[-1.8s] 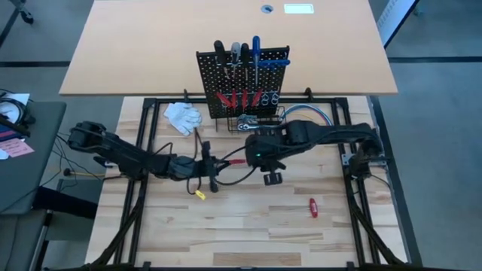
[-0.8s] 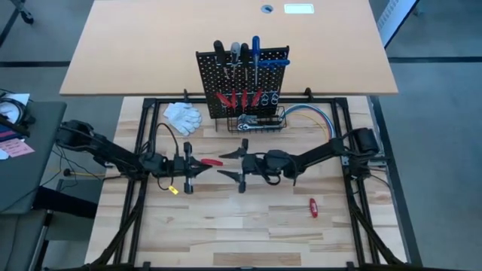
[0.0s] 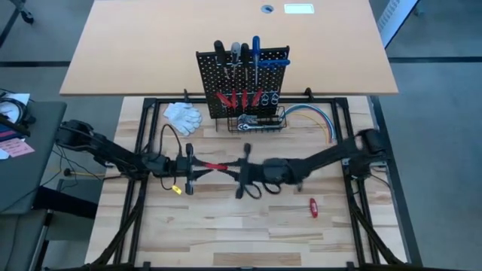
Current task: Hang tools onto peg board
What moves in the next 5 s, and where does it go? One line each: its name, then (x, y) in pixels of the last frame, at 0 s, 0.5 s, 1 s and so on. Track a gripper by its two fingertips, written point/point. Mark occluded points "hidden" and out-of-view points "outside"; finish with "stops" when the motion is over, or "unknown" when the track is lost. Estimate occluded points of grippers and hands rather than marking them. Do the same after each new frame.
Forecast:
red T-handle hex key: (216, 166) (255, 104) (264, 94) stops
red T-handle hex key: (313, 208) (313, 208) (313, 208) (313, 208) (313, 208) hidden hidden (286, 191) (267, 164) stops
robot's left gripper: (213, 168)/(213, 171) (213, 169)/(213, 178) (213, 169)/(213, 178) (213, 169)/(213, 178) (213, 170)/(213, 178) (215, 178)/(214, 186) (224, 184)/(223, 191) (229, 189)/(228, 195) (239, 179)/(239, 185) (254, 164)/(255, 172) (253, 169)/(253, 170)
robot's right gripper: (218, 163)/(219, 161) (266, 100)/(268, 98) (268, 94)/(270, 93) (270, 95)/(272, 92) (270, 112)/(276, 104) (307, 203)/(311, 194) (313, 217)/(320, 210) (282, 197)/(288, 190) (269, 181)/(273, 172) (282, 184)/(288, 177) (276, 186)/(281, 178)

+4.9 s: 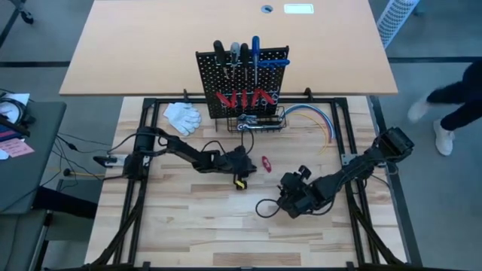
red T-handle hex key: (266, 163) (254, 173) (241, 187) (243, 182) (266, 136) hidden hidden (276, 97) stops
robot's left gripper: (254, 168)/(254, 170) (244, 172)/(244, 172) (228, 184)/(228, 184) (227, 190)/(227, 190) (228, 175)/(227, 180) (227, 173)/(226, 180) (227, 173)/(225, 180) (227, 174)/(226, 180) (218, 163)/(217, 167) (191, 145)/(191, 145) (182, 146)/(182, 146)
robot's right gripper: (277, 186)/(283, 178) (269, 190)/(271, 181) (248, 192)/(246, 184) (236, 192)/(236, 188) (259, 155)/(260, 153) (283, 100)/(285, 98) (278, 102)/(280, 101) (277, 105)/(281, 99) (292, 113)/(296, 108) (293, 133)/(294, 131) (296, 153)/(296, 153)

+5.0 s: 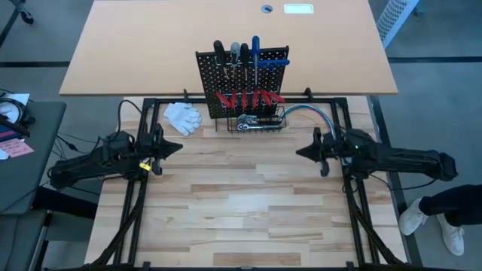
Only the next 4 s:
robot's left gripper: (183, 145)/(183, 146) (188, 150)/(188, 150) (191, 156)/(191, 156) (191, 155)/(191, 155) (190, 159)/(190, 159) (190, 165)/(190, 165) stops
robot's right gripper: (296, 151)/(296, 151) (303, 165)/(303, 165) (302, 165)/(302, 165) (299, 166)/(299, 165) (300, 166)/(300, 165) stops

